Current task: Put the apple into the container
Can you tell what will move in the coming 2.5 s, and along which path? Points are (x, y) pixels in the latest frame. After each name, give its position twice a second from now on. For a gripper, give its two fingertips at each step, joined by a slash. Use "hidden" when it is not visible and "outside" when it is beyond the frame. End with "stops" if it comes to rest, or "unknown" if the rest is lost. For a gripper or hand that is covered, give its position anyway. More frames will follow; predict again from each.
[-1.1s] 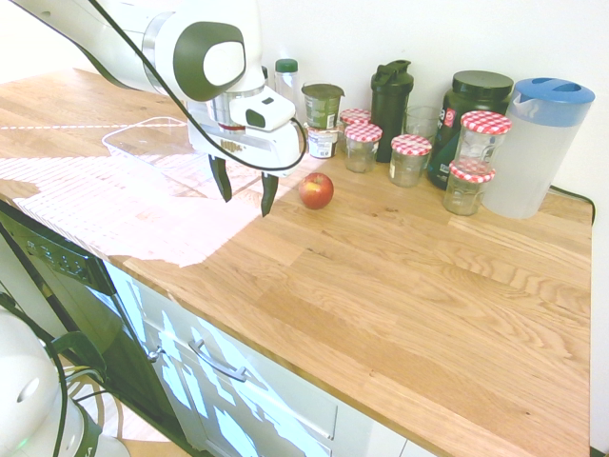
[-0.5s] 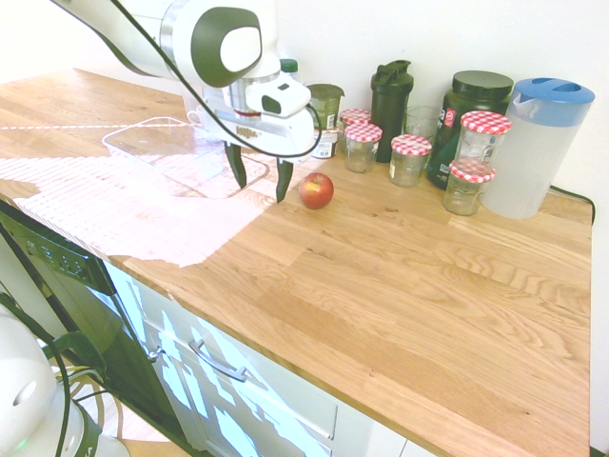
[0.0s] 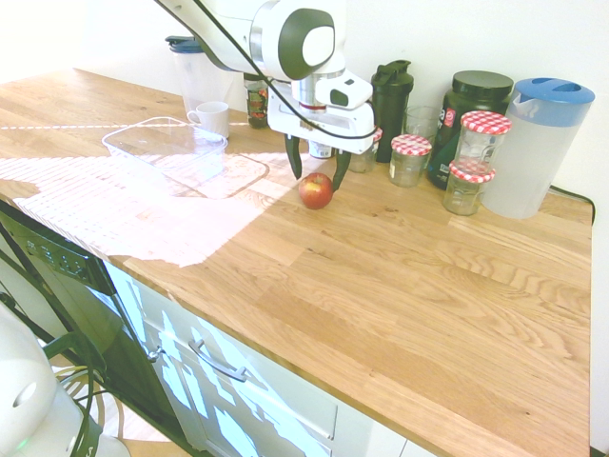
red apple: (316, 190) (317, 190) (314, 178) (296, 162) (222, 149) (162, 139)
gripper: (331, 187)/(297, 175) (339, 196)/(306, 184) (334, 198)/(305, 187) (314, 149)/(288, 140) (209, 121)/(184, 114) (179, 146)/(156, 141)

